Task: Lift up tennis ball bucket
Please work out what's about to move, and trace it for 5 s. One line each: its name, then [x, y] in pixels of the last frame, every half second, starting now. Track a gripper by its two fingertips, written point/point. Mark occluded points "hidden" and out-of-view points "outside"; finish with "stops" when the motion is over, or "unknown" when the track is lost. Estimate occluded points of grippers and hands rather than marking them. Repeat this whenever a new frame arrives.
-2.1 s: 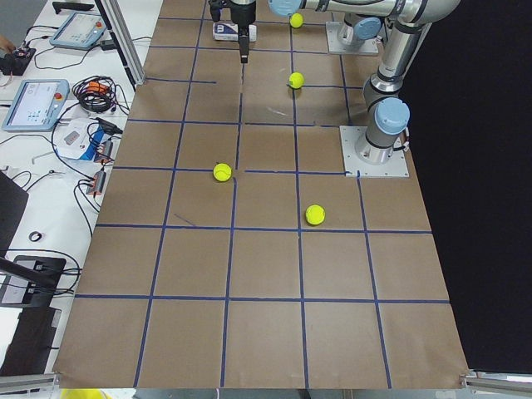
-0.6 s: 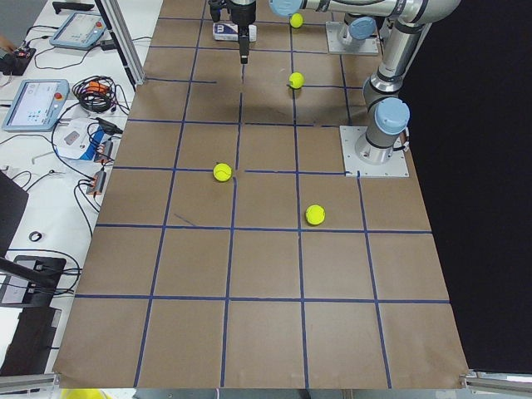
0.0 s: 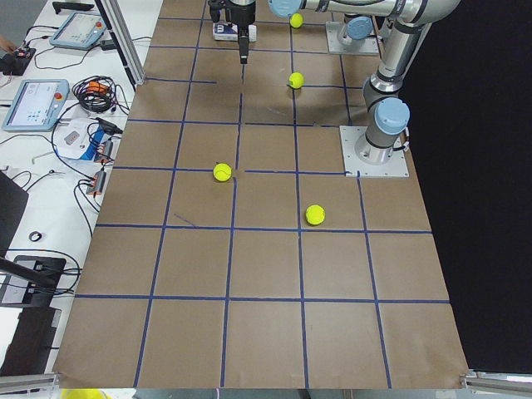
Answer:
white tennis ball can: [234, 32] [234, 32] [234, 32] [234, 32] [233, 32] [226, 31] [218, 30] [209, 41] [201, 58] [203, 69] [208, 76]
left gripper: [229, 31]/[229, 22] [229, 34]/[229, 25] [228, 36]/[228, 27] [227, 38]/[227, 29] [226, 37]/[226, 29] [222, 37]/[222, 28] [216, 37]/[216, 28] [212, 46]/[206, 38] [208, 59]/[195, 55] [211, 67]/[196, 65] [216, 72]/[200, 71]

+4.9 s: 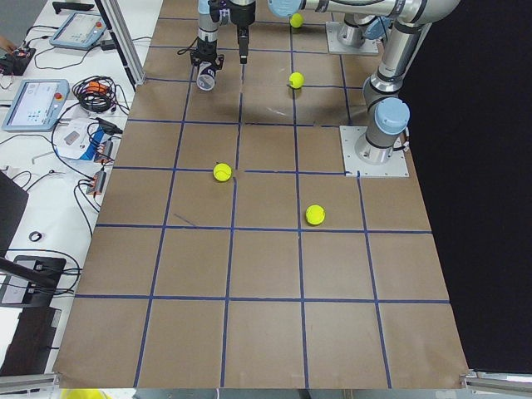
left gripper: [215, 72]/[199, 70] [220, 74]/[202, 73] [220, 70]/[197, 69] [220, 61]/[198, 60] [220, 57]/[199, 55] outside outside outside outside outside outside
right gripper: [244, 64]/[244, 57] [241, 65]/[241, 58] [238, 66]/[238, 58] [221, 74]/[221, 66] [209, 81]/[210, 73] [206, 87]/[206, 79] [202, 92]/[203, 85] [205, 89]/[205, 82] [206, 81]/[206, 75] [204, 71]/[204, 67] [202, 63]/[202, 59]

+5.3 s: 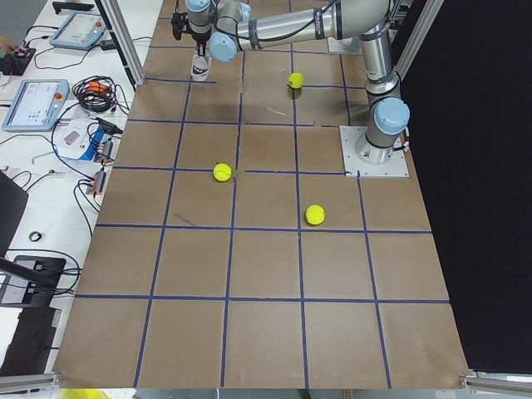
white tennis ball can: [200, 65] [205, 74] [208, 81] stops
right gripper: [201, 58]/[201, 54] [206, 61]/[206, 57] [210, 63]/[210, 60] [209, 65]/[209, 61] [205, 61]/[207, 57] [201, 57]/[205, 53] [217, 50]/[220, 45] [232, 45]/[233, 39] [239, 49]/[240, 43] [246, 54]/[247, 47] [252, 57]/[253, 50]

